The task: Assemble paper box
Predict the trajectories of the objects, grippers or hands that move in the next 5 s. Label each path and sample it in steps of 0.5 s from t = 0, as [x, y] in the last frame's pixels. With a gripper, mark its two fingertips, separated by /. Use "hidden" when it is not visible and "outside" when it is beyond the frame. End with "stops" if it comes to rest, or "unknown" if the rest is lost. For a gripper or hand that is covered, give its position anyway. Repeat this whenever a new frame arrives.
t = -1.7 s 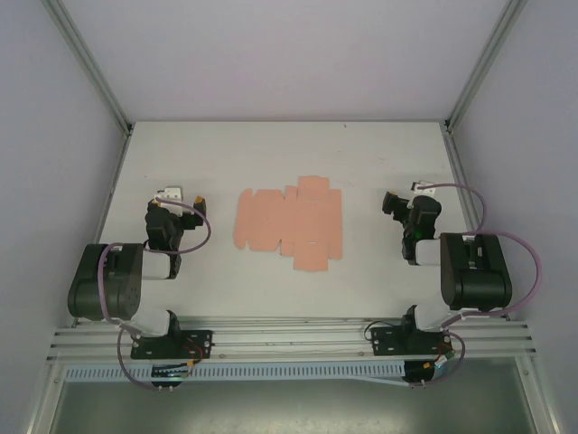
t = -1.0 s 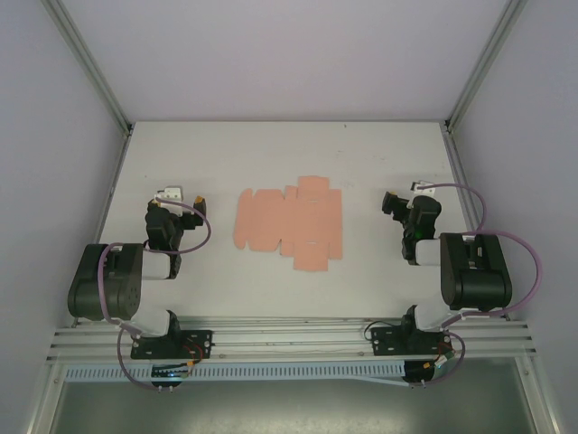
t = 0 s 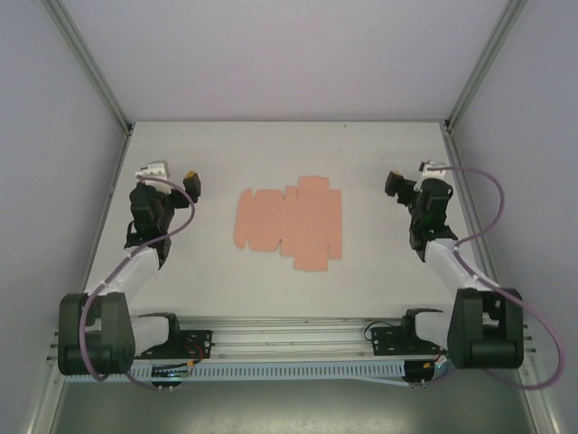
pink paper box: [291, 222] [290, 222] [289, 221] [289, 220] [290, 218] [292, 217] [293, 210] [295, 192] [296, 182] stops
robot's left gripper: [158, 175]/[190, 171] [211, 198]/[235, 190] [226, 212]/[248, 203] [229, 216]/[252, 206] [243, 214]/[266, 204] [248, 197]/[268, 189] [265, 205]/[265, 205] [259, 190]/[259, 190] [257, 185]/[257, 186] stops
robot's right gripper: [397, 172]/[430, 178] [341, 199]/[356, 202] [330, 215]/[337, 217] [332, 213]/[336, 214] [332, 212]/[335, 213] [332, 213]/[335, 213] [335, 216]/[339, 217] [347, 199]/[367, 204] [344, 194]/[352, 193] stops

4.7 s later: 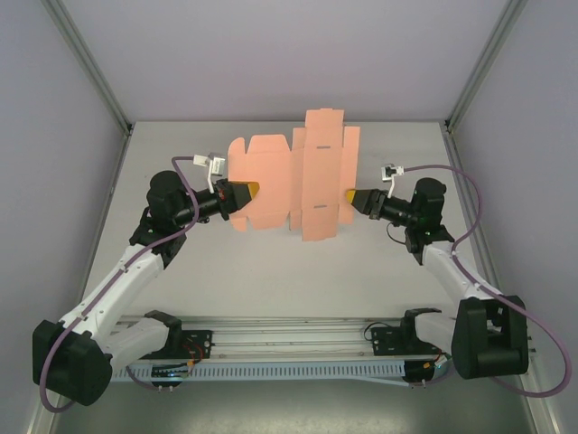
pink paper box: [296, 177] [294, 182] [293, 186] [291, 191] [292, 207] [293, 223] [292, 235] stops
robot's left gripper: [257, 184]/[258, 184] [258, 184]/[258, 184] [263, 182]/[263, 182] [264, 195]/[266, 195] [246, 233]/[264, 227] [229, 224]/[251, 216] [246, 190]/[269, 183] [258, 192]/[279, 186] [270, 196]/[281, 191] [274, 199]/[275, 198] [262, 203]/[277, 196]
robot's right gripper: [347, 192]/[350, 191] [348, 195]/[349, 195] [331, 196]/[331, 196] [330, 197]/[330, 197] [329, 195]/[329, 195] [314, 201]/[314, 201] [309, 198]/[309, 198] [308, 199]/[308, 199] [307, 199]/[307, 199] [309, 204]/[309, 204] [309, 206]/[309, 206]

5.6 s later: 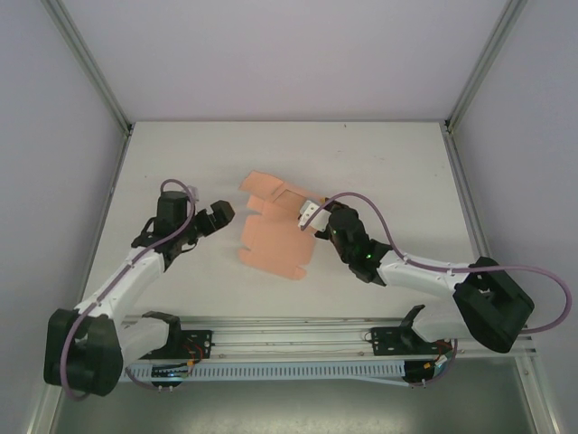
pink paper box: [282, 226] [280, 226] [281, 228] [283, 231] [286, 232] [290, 233] [294, 237] [297, 238] [298, 238] [301, 242] [301, 244]
robot's left gripper: [207, 221]/[230, 208] [233, 210]/[251, 202] [256, 212]/[265, 209] [262, 209]/[265, 207] [229, 219]/[251, 213] [193, 204]/[219, 191] [242, 200]/[256, 197] [255, 217]/[265, 217] [266, 218]/[276, 221] [264, 223]/[277, 230] [266, 218]/[278, 225]
robot's right gripper: [323, 199]/[323, 199] [321, 202]/[321, 202] [318, 203]/[318, 203] [317, 205]/[317, 205] [321, 199]/[321, 199] [318, 202]/[318, 202] [316, 203]/[316, 203] [318, 203]/[318, 203] [316, 203]/[316, 203] [315, 210]/[315, 210] [314, 212]/[314, 212]

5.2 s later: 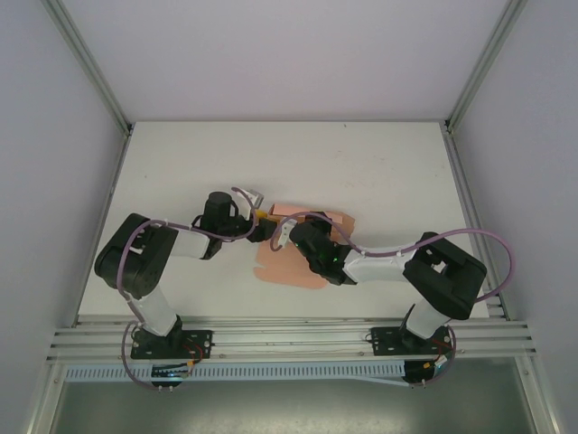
pink paper box: [301, 244] [297, 242] [296, 239] [297, 238] [294, 237] [291, 235] [289, 233] [289, 229] [287, 228] [283, 231] [284, 233]
robot's left gripper: [268, 214]/[280, 221] [279, 210]/[279, 210] [281, 203]/[282, 203] [281, 201]/[281, 201] [279, 206]/[281, 206] [272, 207]/[273, 207] [273, 205]/[274, 205] [274, 204]/[275, 204] [269, 201]/[270, 201] [265, 205]/[266, 205] [266, 206]/[267, 206]
robot's right gripper: [314, 213]/[314, 213] [314, 212]/[314, 212] [316, 210]/[316, 210] [315, 210]/[315, 210] [315, 210]/[315, 210] [310, 226]/[321, 202] [341, 207]/[375, 192] [339, 215]/[343, 213] [338, 211]/[339, 211] [334, 210]/[341, 207] [323, 195]/[355, 183]

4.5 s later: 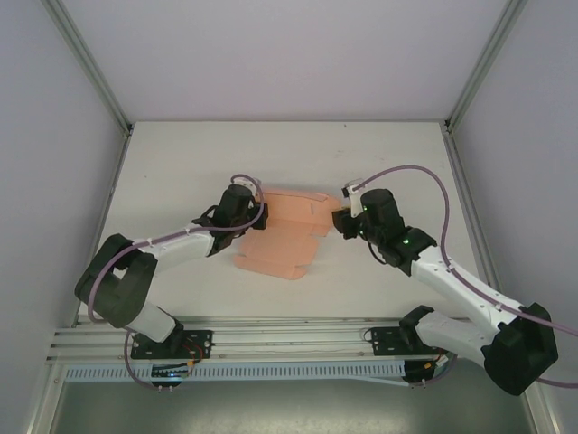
robot's right gripper: [334, 210]/[342, 207] [323, 194]/[354, 183] [308, 195]/[337, 184] [314, 189]/[348, 187] [345, 224]/[379, 221] [335, 222]/[367, 218] [313, 210]/[344, 204] [318, 204]/[351, 199] [375, 196]/[409, 200] [338, 208]/[362, 206] [310, 217]/[322, 211]

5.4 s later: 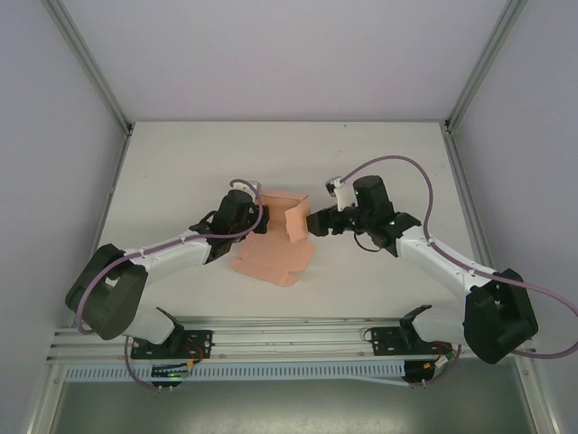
pink paper box: [277, 236] [284, 234] [294, 229] [305, 224] [312, 219] [306, 218] [303, 221] [300, 229] [293, 242] [280, 247] [289, 235]
robot's left gripper: [266, 208]/[266, 208] [267, 206]/[268, 206] [266, 207]/[267, 207] [271, 201]/[272, 201] [279, 200]/[280, 200] [274, 204]/[275, 204] [272, 202]/[273, 202] [273, 206]/[274, 206] [286, 214]/[287, 215] [278, 226]/[279, 227] [281, 213]/[282, 215]
robot's right gripper: [305, 219]/[321, 209] [301, 223]/[316, 212] [305, 213]/[316, 207] [321, 194]/[322, 194] [334, 189]/[335, 189] [321, 193]/[331, 191] [316, 191]/[331, 187] [316, 187]/[347, 181] [370, 205]/[404, 211] [366, 215]/[400, 219] [366, 222]/[400, 226]

